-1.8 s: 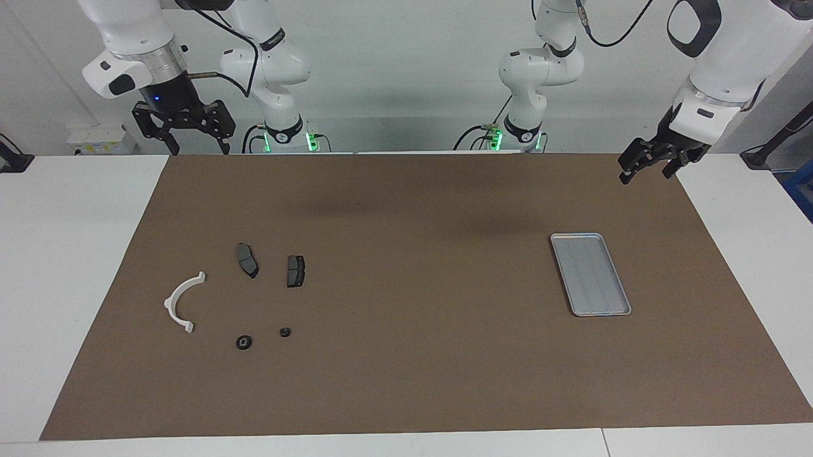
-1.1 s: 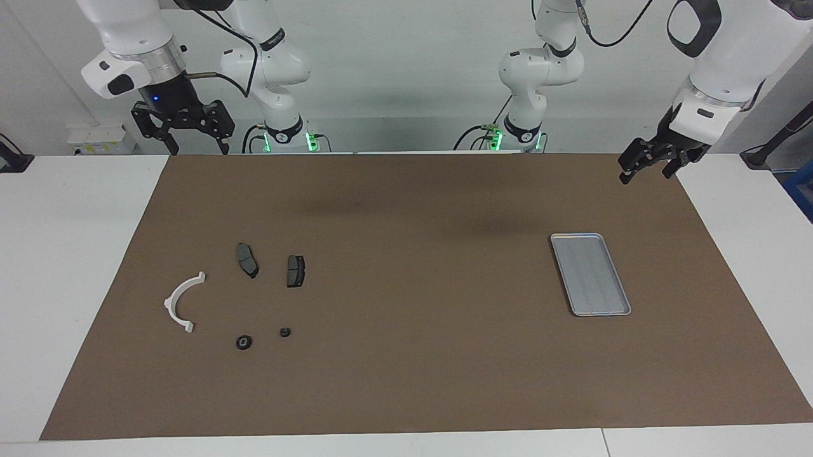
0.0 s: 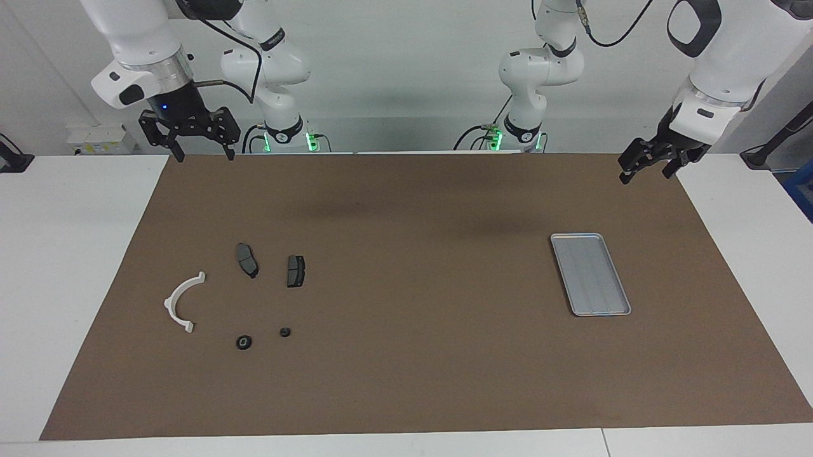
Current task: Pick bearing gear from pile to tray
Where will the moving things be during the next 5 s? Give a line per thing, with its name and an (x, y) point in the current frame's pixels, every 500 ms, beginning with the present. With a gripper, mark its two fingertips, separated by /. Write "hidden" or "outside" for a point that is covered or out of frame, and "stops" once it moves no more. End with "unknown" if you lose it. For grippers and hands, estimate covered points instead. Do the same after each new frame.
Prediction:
small black bearing gear: (285, 333) (285, 333) (285, 333) (285, 333) (285, 333) (285, 333) (285, 333) (285, 333) (284, 332) (279, 300) (356, 254)
robot's right gripper: (183, 158)/(229, 157) (205, 211)/(248, 210) (251, 269)/(289, 271) (252, 309)/(291, 311) (262, 327)/(299, 328) (268, 329)/(304, 330) (274, 335)/(296, 335) (279, 338)/(288, 338) (279, 337)/(288, 338) (271, 301)/(281, 301) (377, 225)/(387, 227)

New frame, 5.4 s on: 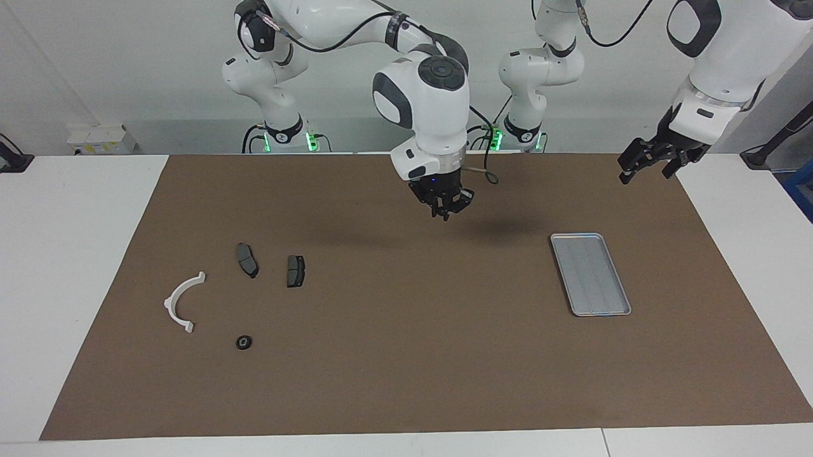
small black bearing gear: (441, 215) (458, 254) (460, 259) (460, 260) (460, 260) (460, 260) (460, 260) (460, 260) (460, 260) (472, 259) (525, 253)
robot's left gripper: (627, 180)/(667, 174) (627, 180)/(667, 174) (627, 180)/(666, 174) (627, 185)/(665, 176) (562, 223)/(596, 212) (488, 252)/(517, 239) (459, 268)/(481, 254) (453, 270)/(473, 256) (454, 270)/(470, 258) (462, 266)/(467, 262) (557, 251)/(564, 247)
robot's right gripper: (439, 220)/(448, 223) (454, 256)/(462, 259) (455, 265)/(462, 268) (438, 260)/(464, 271) (366, 262)/(405, 270) (238, 287)/(283, 284) (217, 316)/(260, 312) (224, 333)/(263, 329) (219, 340)/(258, 337) stops

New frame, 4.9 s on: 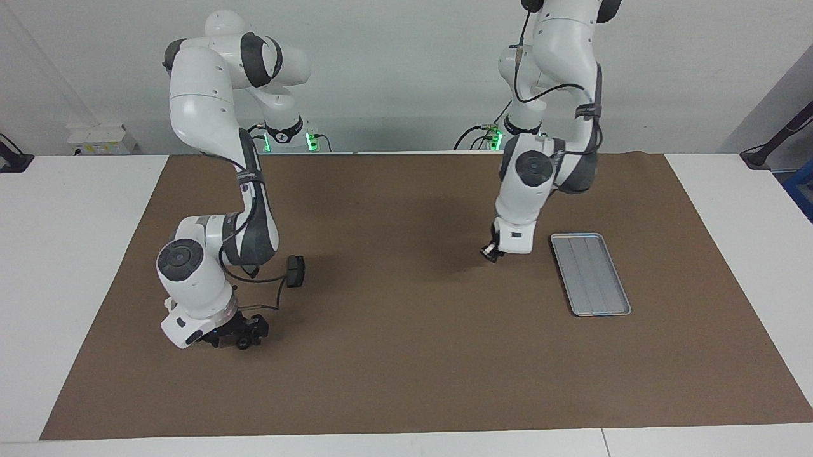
small black bearing gear: (492, 256) (624, 244) (609, 250) (588, 251) (575, 248) stops
large black bearing gear: (244, 343) (244, 343) (244, 343) (249, 332) (318, 255) (432, 229) (452, 254) (451, 261) stops
robot's left gripper: (523, 256)/(529, 251) (623, 247)/(630, 244) (611, 254)/(618, 251) (591, 254)/(598, 252) (574, 252)/(582, 251) (576, 251)/(583, 250) (571, 251)/(589, 249) (583, 255)/(606, 250) (556, 258)/(581, 248) (486, 260)/(509, 248) (440, 266)/(460, 255)
robot's right gripper: (218, 344)/(257, 341) (226, 344)/(256, 343) (234, 345)/(248, 344) (230, 332)/(245, 332) (314, 254)/(329, 256) (421, 226)/(433, 231) (446, 254)/(458, 259) (445, 263)/(457, 268) (420, 259)/(450, 276) (354, 263)/(391, 274) (287, 275)/(327, 282)

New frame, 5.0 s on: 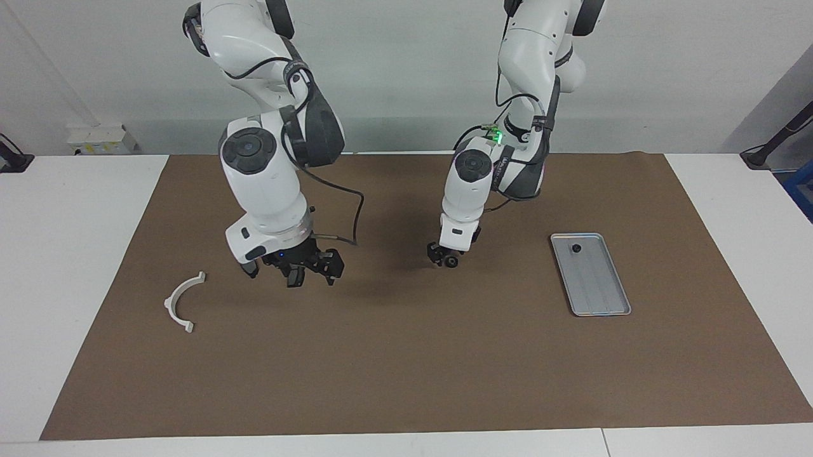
large black bearing gear: (451, 261) (451, 261) (451, 261) (492, 254) (585, 267) (590, 283) stops
robot's left gripper: (439, 265)/(460, 253) (443, 269)/(462, 259) (449, 267)/(459, 261) (507, 256)/(517, 250) (594, 267)/(606, 265) (586, 287)/(598, 285) (591, 286)/(602, 283) (588, 284)/(609, 280) (608, 227)/(643, 220) (615, 191)/(652, 184) (617, 188)/(655, 182)
robot's right gripper: (292, 273)/(332, 281) (238, 267)/(283, 266) (197, 219)/(245, 216) (188, 190)/(236, 188) (181, 165)/(229, 164) (179, 168)/(226, 167) (181, 168)/(227, 168) (181, 171)/(227, 171) (179, 169)/(226, 169) stops

